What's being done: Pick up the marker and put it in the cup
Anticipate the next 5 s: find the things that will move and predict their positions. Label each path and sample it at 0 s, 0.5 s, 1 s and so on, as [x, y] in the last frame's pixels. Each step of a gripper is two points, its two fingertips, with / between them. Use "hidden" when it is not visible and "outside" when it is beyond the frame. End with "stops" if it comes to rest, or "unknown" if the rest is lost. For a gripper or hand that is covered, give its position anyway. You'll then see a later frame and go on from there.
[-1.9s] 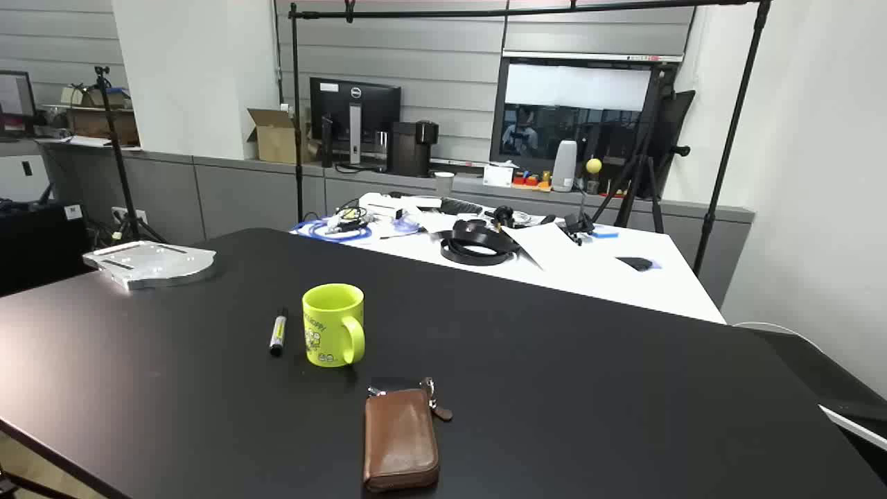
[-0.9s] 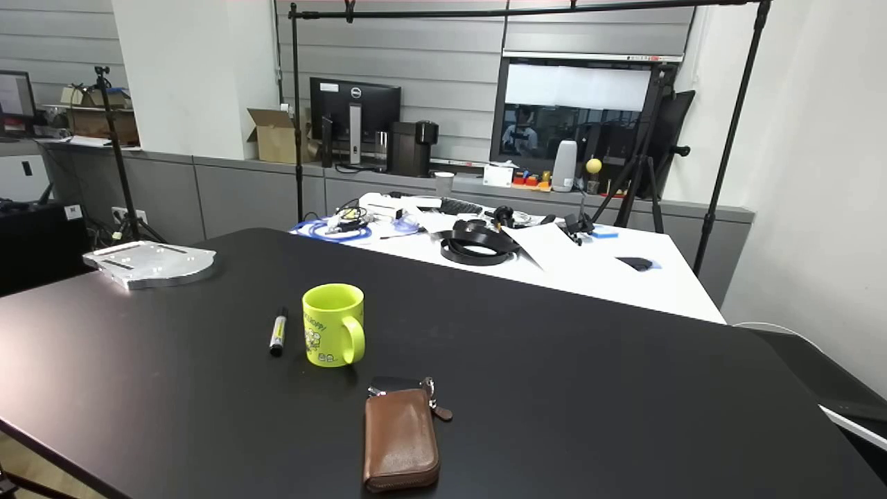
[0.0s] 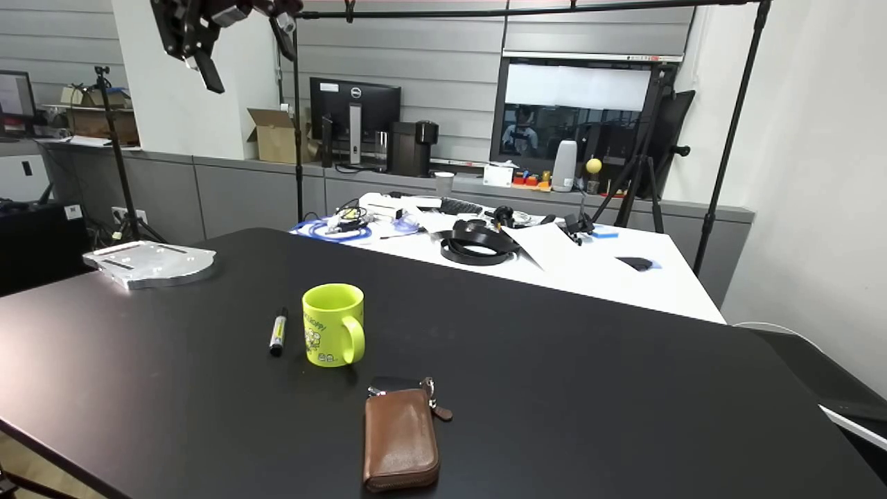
gripper: [288, 58]/[221, 88] [311, 106]/[247, 124] [315, 189]/[251, 196] [308, 224]/[243, 230] [318, 227]/[260, 237] [306, 271]/[249, 275] [298, 292]/[242, 294] [295, 307]/[238, 310] [300, 311]/[243, 314] [300, 322]/[243, 325] [294, 327]/[253, 330]

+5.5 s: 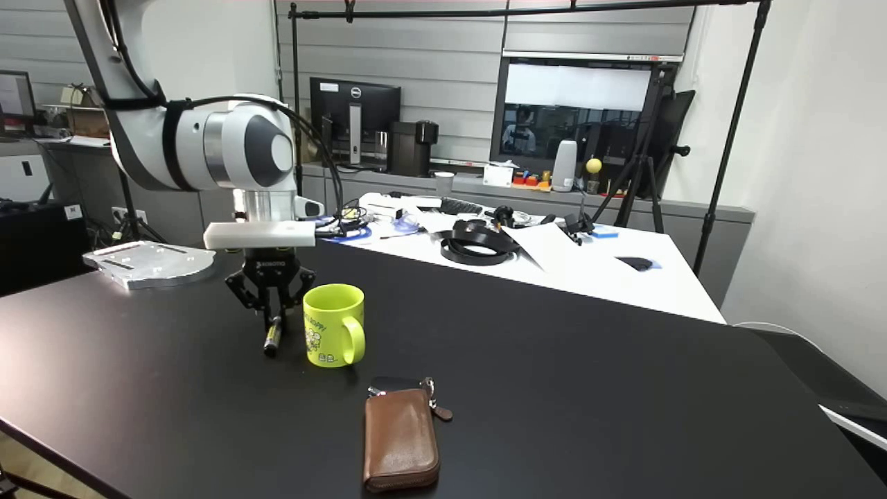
black-capped marker: [274, 333] [267, 292] [259, 254] [246, 234] [239, 220] [264, 237] [262, 239] [275, 244] [288, 248] [295, 260] [306, 273]
gripper: [284, 328]/[270, 329] [284, 313]/[271, 314] [271, 249]/[257, 250] [258, 218]/[246, 216] [253, 224]/[241, 220] [287, 248]/[276, 244] [275, 247]/[267, 242] [291, 248]/[284, 242] [301, 260]/[296, 254] [304, 273]/[299, 267] [315, 287]/[310, 281]

